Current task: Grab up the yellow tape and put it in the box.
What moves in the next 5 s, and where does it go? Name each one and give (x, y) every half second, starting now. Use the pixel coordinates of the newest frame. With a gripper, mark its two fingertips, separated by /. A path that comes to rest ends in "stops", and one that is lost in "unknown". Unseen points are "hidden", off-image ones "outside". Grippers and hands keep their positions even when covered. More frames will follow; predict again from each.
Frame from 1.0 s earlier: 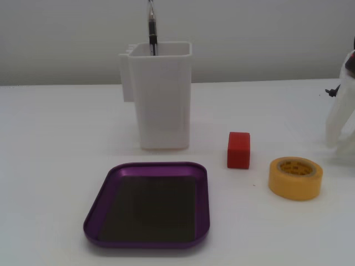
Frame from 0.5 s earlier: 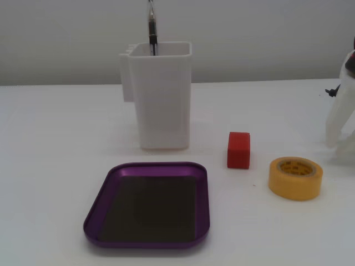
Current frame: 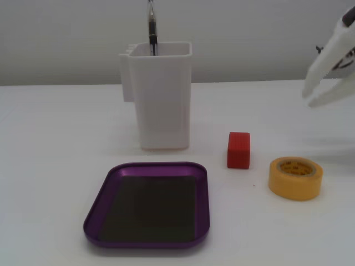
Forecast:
yellow tape roll: (296, 178) (296, 178) (296, 178) (296, 178) (298, 179) (328, 181) (307, 45) (217, 91) (164, 156) (166, 199) (165, 209)
white robot gripper: (305, 97)/(310, 106) (300, 120)/(324, 125) (296, 144)/(337, 145) (292, 167)/(351, 165) (304, 182)/(353, 180) (336, 183)/(354, 184) (314, 64)/(334, 75) (226, 106)/(246, 120) (174, 164)/(195, 171) (176, 203)/(198, 207) (160, 214)/(201, 215)

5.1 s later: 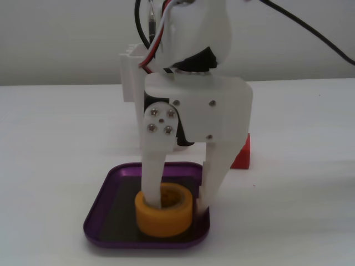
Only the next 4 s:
white robot gripper: (155, 215)/(201, 216) (227, 140)/(265, 147) (299, 64)/(329, 77) (324, 43)/(354, 65) (314, 113)/(343, 132) (323, 149)/(344, 164) (337, 157)/(343, 165) stops

